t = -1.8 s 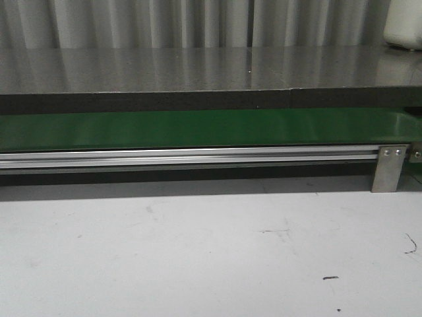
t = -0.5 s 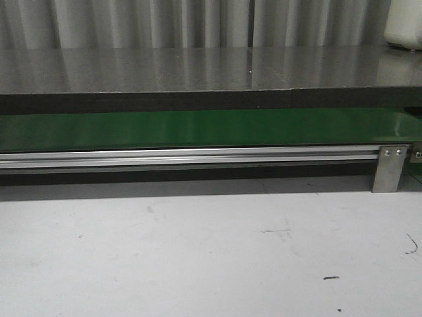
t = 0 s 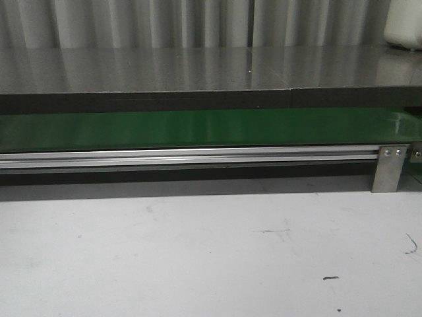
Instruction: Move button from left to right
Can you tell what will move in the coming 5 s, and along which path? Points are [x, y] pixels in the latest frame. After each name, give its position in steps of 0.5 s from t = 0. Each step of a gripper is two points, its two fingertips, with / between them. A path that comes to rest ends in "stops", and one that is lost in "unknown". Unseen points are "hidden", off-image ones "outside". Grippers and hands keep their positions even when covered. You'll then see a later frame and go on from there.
black push button with orange cap: hidden [1, 120] [15, 123] [38, 125] [68, 124] [97, 124] [127, 123] [157, 123] [189, 122] [218, 121] [247, 120]

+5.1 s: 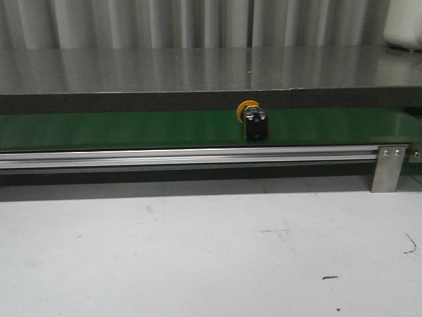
black push button with orange cap: [253, 120] [285, 119] [315, 118] [344, 118] [361, 118] hidden hidden hidden hidden hidden hidden
black gripper: outside [419, 34]/[421, 34] [379, 60]/[408, 60] [338, 87]/[394, 87] [332, 119]/[384, 118] outside outside outside outside [417, 38]/[421, 38] outside

